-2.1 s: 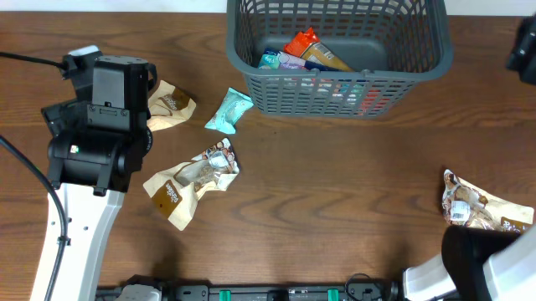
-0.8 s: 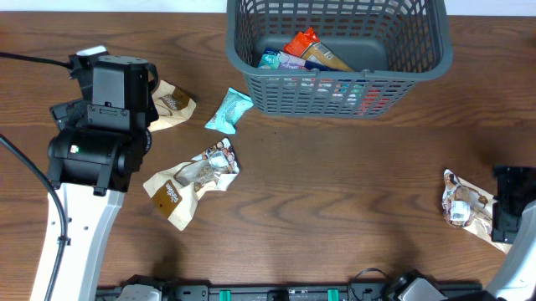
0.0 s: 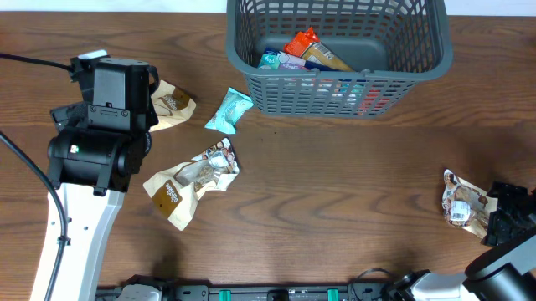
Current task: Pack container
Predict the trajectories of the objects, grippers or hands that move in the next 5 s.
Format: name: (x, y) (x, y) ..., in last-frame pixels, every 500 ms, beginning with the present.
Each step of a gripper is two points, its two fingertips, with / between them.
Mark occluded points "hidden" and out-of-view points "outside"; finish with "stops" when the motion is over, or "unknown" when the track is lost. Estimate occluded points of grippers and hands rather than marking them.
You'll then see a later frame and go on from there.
beige and brown snack pouch: (486, 215) (485, 215) (484, 215) (483, 208) (534, 113) (440, 30) (380, 35) (343, 52) stops
robot's left gripper: (71, 115)/(126, 99) (71, 115)/(126, 99) (71, 115)/(126, 99) (71, 115)/(126, 99) (71, 115)/(126, 100) (71, 115)/(126, 100) (72, 115)/(127, 100) (80, 114)/(135, 100) (88, 113)/(143, 99) (95, 119)/(139, 88) (108, 134)/(131, 94)
robot's right gripper: (491, 202)/(485, 241) (496, 201)/(491, 240) (481, 214)/(478, 241) (477, 213)/(477, 214) outside outside (358, 15)/(359, 15) (334, 30)/(368, 32) outside outside (517, 61)/outside

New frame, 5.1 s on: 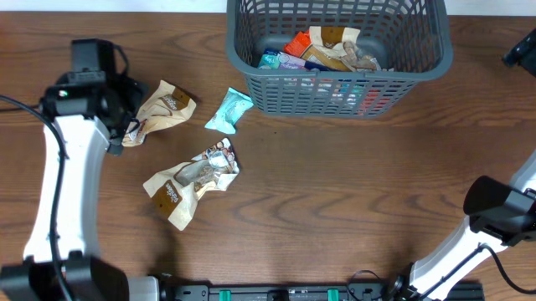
beige and brown snack pouch: (155, 115) (155, 115) (155, 115) (157, 117) (160, 122) (160, 120) (163, 112) (157, 72) (246, 25) (279, 38) (285, 42)
robot's left gripper: (117, 138)/(135, 97) (151, 136)/(154, 94) (155, 145)/(149, 107) (145, 127)/(145, 126) (152, 154)/(146, 121) (149, 134)/(148, 133) (156, 128)/(157, 121) (124, 43)/(124, 42) outside outside outside

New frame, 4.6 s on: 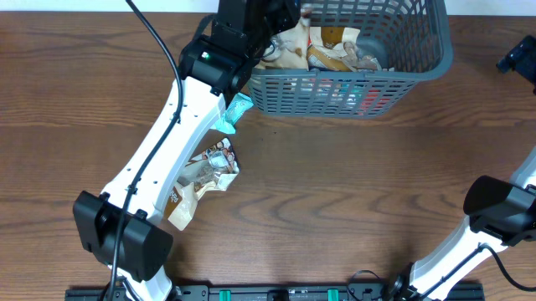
beige and brown snack pouch: (192, 181) (192, 181) (192, 181) (192, 181) (192, 181) (193, 181) (196, 181) (198, 181) (195, 135) (198, 71) (241, 37)
robot's left gripper: outside outside (126, 106)/(176, 79) (136, 129)/(190, 128) (179, 161)/(219, 170) (181, 178)/(219, 181) (175, 179)/(214, 184) (180, 183)/(211, 188) (193, 184)/(195, 184) (191, 50)/(192, 50) outside

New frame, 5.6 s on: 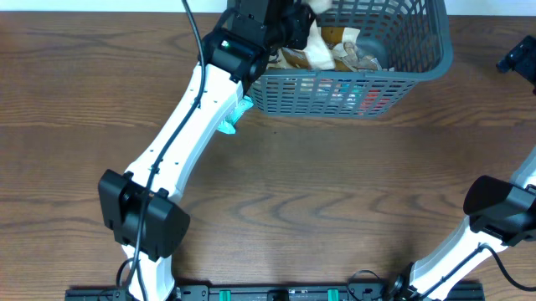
beige and brown snack pouch: (307, 37) (318, 51) stops
small teal packet: (229, 111) (229, 111) (229, 111) (229, 111) (229, 111) (229, 111) (230, 110) (230, 110) (226, 103) (168, 43) (242, 10)
robot's left gripper: (290, 10)/(307, 13) (274, 6)/(307, 10) (152, 74)/(205, 80) (156, 106)/(197, 109) (189, 118)/(224, 122) (201, 118)/(237, 126) (204, 111)/(239, 119) (221, 122)/(223, 122) (211, 114)/(213, 114) (158, 71)/(160, 71) (240, 20)/(242, 20)

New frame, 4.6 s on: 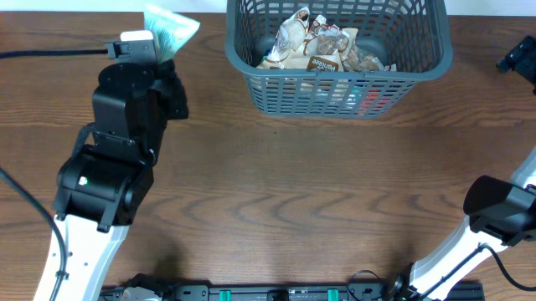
small teal packet: (165, 37) (261, 3) (295, 7) (301, 12) (285, 41) (275, 59) stops
robot's left gripper: (160, 63)/(163, 63) (257, 11)/(260, 12) (280, 12)/(282, 13) (271, 13)/(283, 15) (252, 4)/(297, 12) (160, 34)/(228, 44) (110, 115)/(180, 128) (104, 136)/(172, 157) (77, 139)/(148, 153) (112, 168)/(167, 177) (120, 178)/(172, 185)

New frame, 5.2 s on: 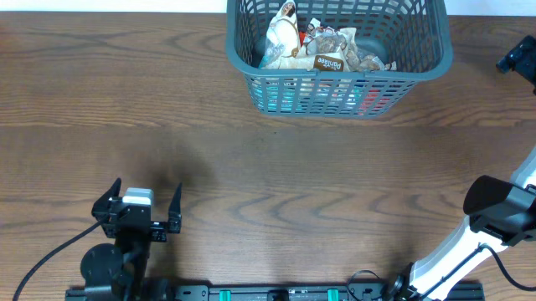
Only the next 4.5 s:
robot's left gripper: (123, 180)/(173, 185) (134, 181)/(180, 185) stops
robot's right gripper: (507, 73)/outside (507, 72)/outside (507, 73)/outside (507, 73)/outside (507, 72)/outside (534, 18)/outside (471, 93)/(520, 119) (441, 143)/(490, 157) (411, 156)/(455, 166) (401, 160)/(441, 172)

